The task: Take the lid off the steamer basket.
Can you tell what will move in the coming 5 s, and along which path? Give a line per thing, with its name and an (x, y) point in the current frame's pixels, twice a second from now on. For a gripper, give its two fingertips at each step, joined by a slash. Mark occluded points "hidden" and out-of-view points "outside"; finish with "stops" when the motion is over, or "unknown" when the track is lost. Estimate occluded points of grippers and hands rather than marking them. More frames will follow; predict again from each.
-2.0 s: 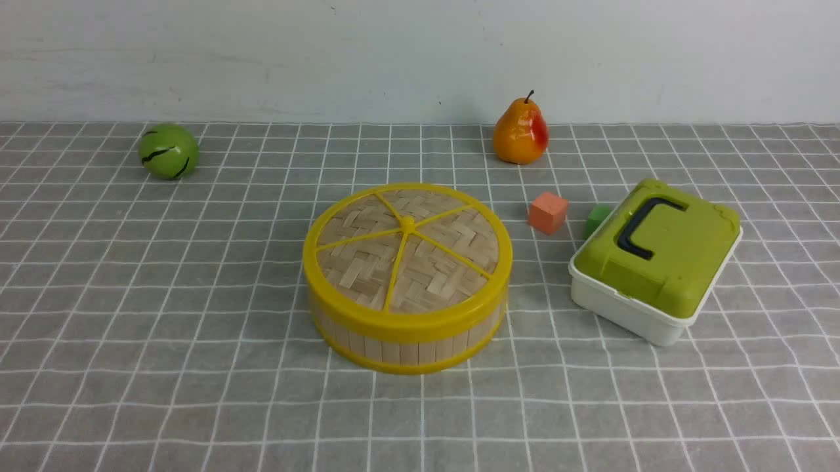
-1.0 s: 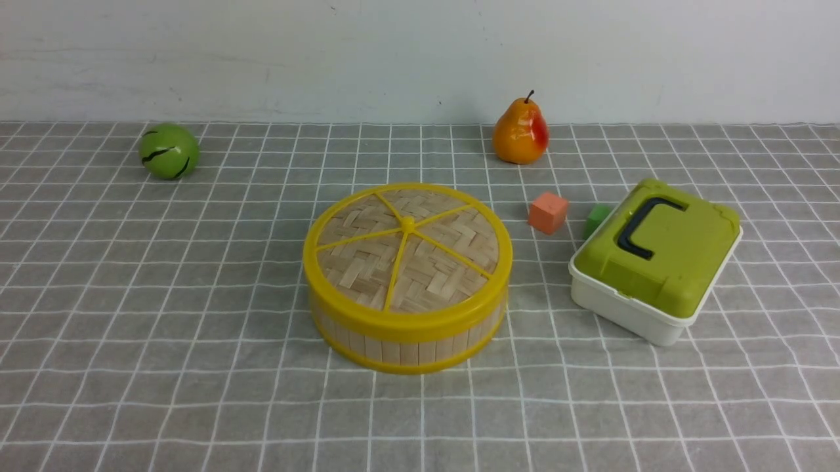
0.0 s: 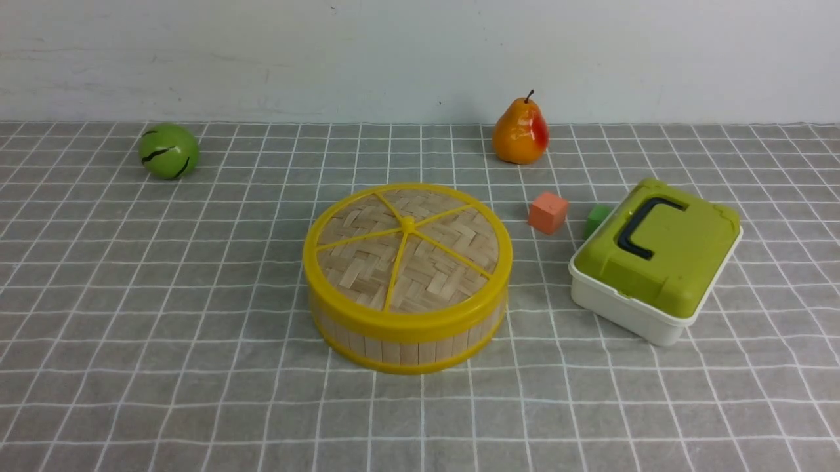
robot's left gripper: outside outside (8, 108)/(8, 108) (301, 154)/(301, 154) (387, 181)/(407, 186) (388, 210)/(432, 225) (405, 221)/(419, 225) (402, 221)/(417, 225) (396, 207)/(425, 216) (402, 222)/(420, 228) (401, 205)/(432, 214)

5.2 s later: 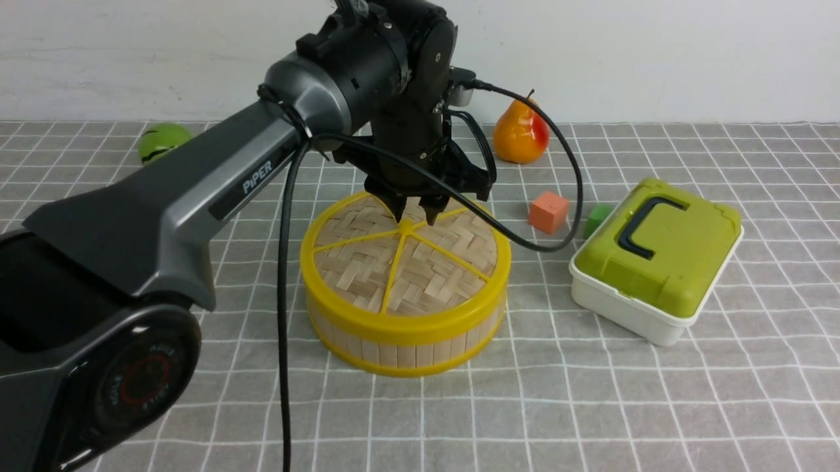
woven bamboo steamer lid with yellow rim: (406, 257) (406, 257) (401, 219) (304, 179) (133, 226) (183, 287) (193, 299) stops
robot's left gripper: (402, 210)/(432, 217) (395, 226)/(423, 233) (400, 225)/(411, 228) (272, 22)/(287, 24) (136, 220)/(150, 219) (177, 271)/(198, 268) (178, 59)/(188, 57) (104, 198)/(104, 198) (13, 299)/(13, 299) outside outside

